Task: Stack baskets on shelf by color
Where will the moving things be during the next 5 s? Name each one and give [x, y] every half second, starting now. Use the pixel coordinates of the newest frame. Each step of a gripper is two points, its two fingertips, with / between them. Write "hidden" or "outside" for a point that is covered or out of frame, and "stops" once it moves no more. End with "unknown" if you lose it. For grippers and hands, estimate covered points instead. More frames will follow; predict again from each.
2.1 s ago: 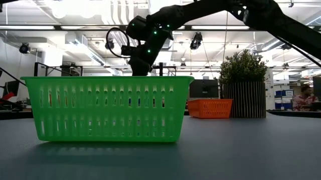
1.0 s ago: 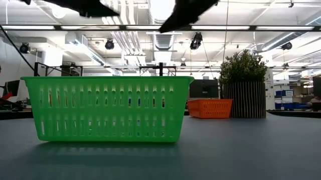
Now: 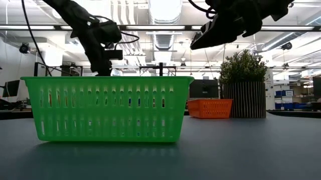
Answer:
green plastic basket: [107, 109] [107, 109] [107, 109] [107, 109] [107, 109] [107, 109] [107, 109] [122, 108] [129, 71] [115, 50] [103, 64]
robot's left gripper: [112, 89]/[112, 89] [110, 82]/[110, 82] [110, 56]/[110, 56] [108, 19]/[108, 19] [87, 38]/[87, 38] [77, 72]/[54, 72] [78, 89]/[50, 93] [72, 95]/[66, 96] [101, 64]/[101, 64] [104, 36]/[104, 36] [97, 60]/[97, 60]
robot's right gripper: [194, 47]/[194, 47] [194, 48]/[194, 48] [194, 49]/[194, 49] [196, 50]/[196, 50] [196, 51]/[196, 51] [198, 50]/[198, 50] [199, 51]/[199, 51] [199, 52]/[199, 52] [200, 53]/[200, 53] [203, 55]/[203, 55] [203, 56]/[203, 56]

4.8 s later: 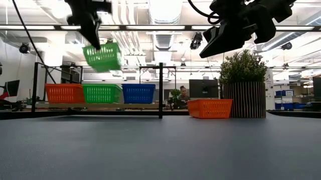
green plastic basket: [103, 57] [104, 75] [104, 81] [103, 87] [103, 91] stops
robot's left gripper: [99, 49]/[99, 49] [101, 69]/[101, 69] [100, 75]/[100, 75] [101, 74]/[100, 75] [101, 69]/[100, 70] [98, 75]/[96, 76] [85, 86]/[82, 87] [85, 84]/[83, 85] [79, 70]/[77, 69] outside outside
robot's right gripper: [203, 56]/[203, 56] [204, 57]/[204, 57] [204, 57]/[204, 57] [205, 58]/[205, 58] [205, 58]/[205, 58] [205, 58]/[205, 58] [205, 58]/[205, 58] [205, 58]/[205, 58] [205, 58]/[205, 58] [204, 57]/[204, 57] [208, 62]/[208, 62]

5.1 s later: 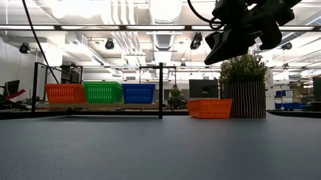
blue plastic basket: hidden hidden hidden [0, 88] [15, 55] [89, 43] [121, 59] [132, 68] [136, 73] stops
robot's left gripper: outside outside outside outside outside [92, 32]/[92, 32] [123, 58]/[123, 58] [136, 66]/[136, 66] [138, 74]/[138, 74] [138, 74]/[138, 74] [140, 74]/[140, 74]
robot's right gripper: [208, 63]/[208, 63] [209, 62]/[209, 62] [209, 63]/[209, 63] [209, 63]/[209, 63] [213, 67]/[213, 67] [219, 69]/[219, 69] stops

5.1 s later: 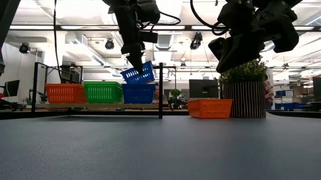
blue plastic basket: [138, 73] [137, 74] [137, 74] [137, 75] [137, 76] [138, 81] [138, 85] [136, 91] stops
robot's left gripper: [140, 74]/[140, 74] [140, 74]/[140, 74] [139, 74]/[139, 74] [139, 75]/[139, 75] [139, 74]/[139, 75] [140, 71]/[139, 72] [154, 61]/[154, 62] [150, 70]/[150, 70] [148, 60]/[148, 60] [140, 46]/[140, 46] [131, 39]/[131, 39]
robot's right gripper: [221, 70]/[221, 70] [221, 70]/[221, 70] [221, 70]/[221, 70] [221, 70]/[221, 70] [221, 71]/[221, 71] [222, 71]/[222, 71] [221, 71]/[221, 71] [222, 71]/[221, 71] [222, 71]/[222, 71] [215, 70]/[215, 70] [203, 69]/[203, 69]

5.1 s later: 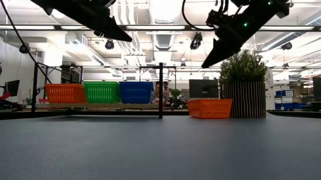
orange plastic basket: [210, 109] [210, 109] [210, 109] [207, 108] [204, 106] [188, 107] [164, 108] [145, 109] stops
robot's left gripper: [130, 39]/[130, 39] [131, 41]/[131, 41] [131, 41]/[131, 41] [131, 41]/[131, 41] [131, 42]/[131, 42] [131, 41]/[131, 41] [132, 38]/[132, 38] [132, 35]/[132, 35] [134, 31]/[134, 31] [142, 38]/[142, 38] [144, 68]/[144, 68]
robot's right gripper: [202, 67]/[202, 67] [224, 86]/[221, 85] [224, 98]/[221, 97] [216, 98]/[214, 96] [213, 105]/[212, 105] [200, 100]/[199, 100] [166, 106]/[166, 106] [142, 100]/[141, 99] [169, 75]/[166, 75] [186, 34]/[184, 34] [194, 31]/[193, 31]

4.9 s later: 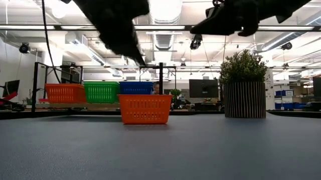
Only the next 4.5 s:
orange plastic basket: [145, 109] [145, 109] [145, 108] [144, 105] [143, 102] [117, 54] [88, 45] [72, 58] [71, 71] [71, 76]
robot's left gripper: [146, 62]/[146, 62] [150, 78]/[149, 77] [156, 96]/[155, 97] [157, 102]/[157, 103] [151, 95]/[151, 95] [113, 42]/[113, 42] [83, 37]/[83, 37] [71, 53]/[71, 53] [71, 70]/[71, 70] [71, 75]/[71, 75]
robot's right gripper: [192, 32]/[191, 31] [202, 38]/[201, 38] [202, 39]/[201, 39] [203, 40]/[202, 40] [203, 40]/[202, 40] [204, 42]/[202, 42] stops

